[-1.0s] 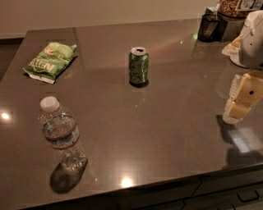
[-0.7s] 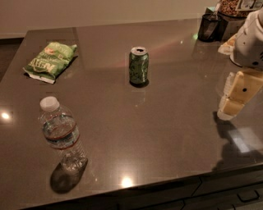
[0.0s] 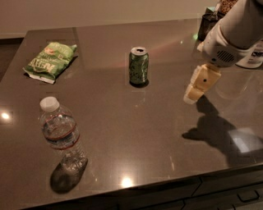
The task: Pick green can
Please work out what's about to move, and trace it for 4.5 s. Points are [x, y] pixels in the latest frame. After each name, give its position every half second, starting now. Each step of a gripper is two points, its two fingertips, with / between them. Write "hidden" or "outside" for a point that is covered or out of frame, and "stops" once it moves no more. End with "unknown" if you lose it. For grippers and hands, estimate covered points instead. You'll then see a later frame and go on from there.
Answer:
green soda can: [138, 66] [138, 66] [138, 66] [138, 66] [138, 66] [137, 67] [138, 66] [138, 60] [136, 55] [135, 54]
robot gripper: [187, 100]/[198, 48] [167, 94]/[180, 51] [152, 89]/[165, 51] [138, 85]/[152, 50] [128, 82]/[141, 48] [128, 75]/[136, 53] [129, 70]/[135, 55] [129, 64]/[134, 48] [127, 59]/[131, 41] [127, 58]/[131, 41]

